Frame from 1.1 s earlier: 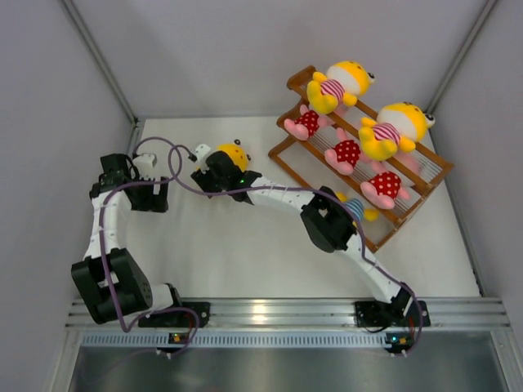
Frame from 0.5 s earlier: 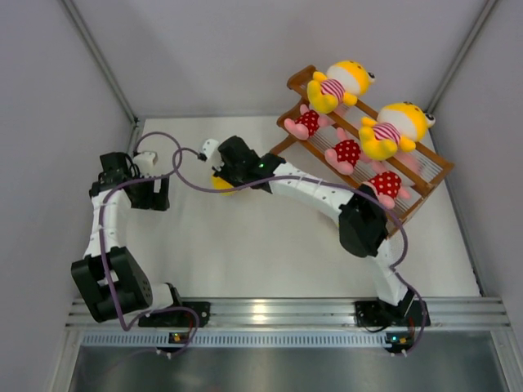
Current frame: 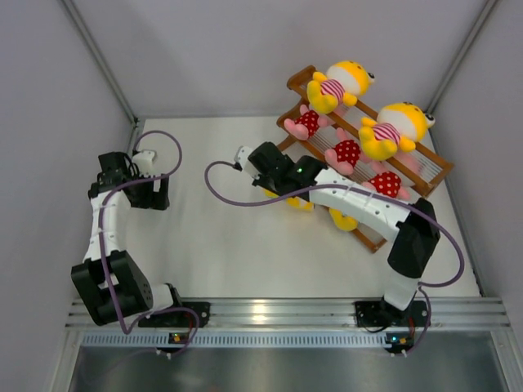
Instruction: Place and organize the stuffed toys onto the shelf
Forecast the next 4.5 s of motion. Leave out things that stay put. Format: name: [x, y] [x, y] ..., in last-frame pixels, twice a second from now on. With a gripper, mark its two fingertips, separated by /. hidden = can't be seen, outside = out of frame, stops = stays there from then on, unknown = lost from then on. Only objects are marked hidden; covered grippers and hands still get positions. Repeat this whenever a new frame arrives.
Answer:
yellow plush toy with blue striped shirt: [290, 193] [287, 205] [288, 209] [286, 200] [293, 180] [308, 165] [314, 166] stops
robot's right gripper: [279, 181]/[279, 180] [266, 234]/[267, 229] [268, 238]/[277, 219] [277, 224]/[278, 224] [280, 197]/[280, 196] [306, 176]/[306, 176] [301, 180]/[307, 166] [280, 185]/[293, 158] [334, 76]/[373, 61] [450, 105]/[485, 118]

